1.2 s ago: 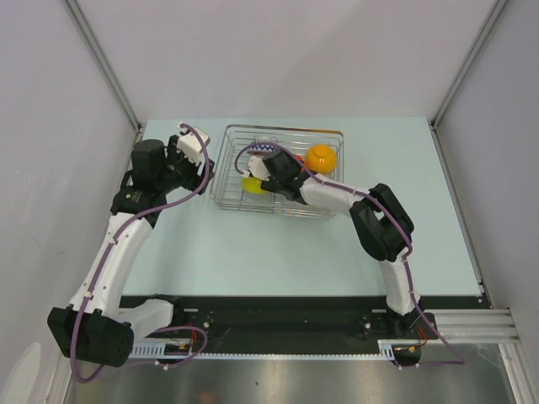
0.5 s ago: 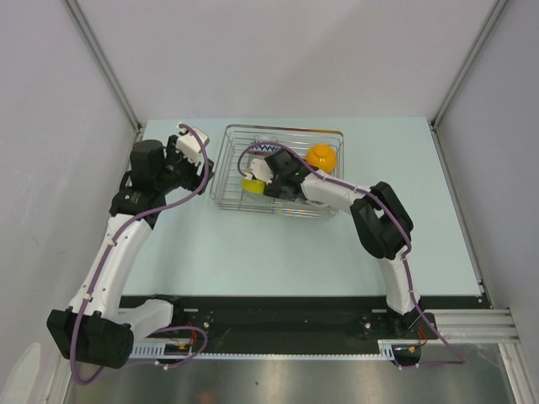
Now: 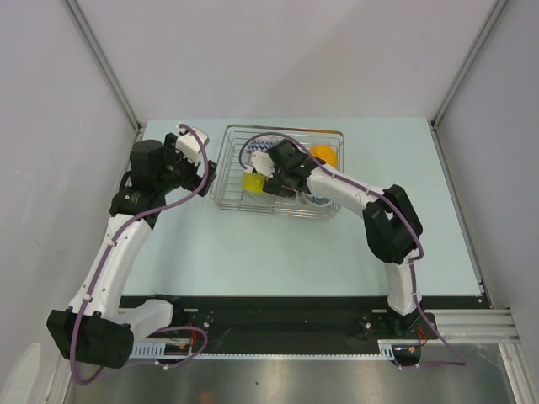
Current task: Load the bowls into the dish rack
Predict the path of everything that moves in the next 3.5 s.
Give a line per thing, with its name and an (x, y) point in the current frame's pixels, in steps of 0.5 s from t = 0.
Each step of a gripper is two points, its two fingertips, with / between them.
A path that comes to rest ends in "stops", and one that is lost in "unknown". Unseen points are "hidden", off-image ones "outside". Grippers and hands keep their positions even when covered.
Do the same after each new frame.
lime green bowl: (257, 180) (259, 179) (259, 179) (259, 179) (264, 181) (267, 183) stops
robot's left gripper: (190, 157)/(215, 174) (199, 155)/(223, 170) (204, 153)/(226, 167) (211, 161)/(230, 176) (221, 180)/(238, 197) (224, 182)/(241, 200) (224, 170)/(242, 188) (180, 135)/(208, 149)
robot's right gripper: (289, 188)/(297, 162) (309, 150)/(332, 129) (330, 162)/(356, 150) (342, 167)/(368, 158) (347, 166)/(373, 158) (351, 165)/(377, 158) (351, 164)/(377, 156) (358, 147)/(387, 137)

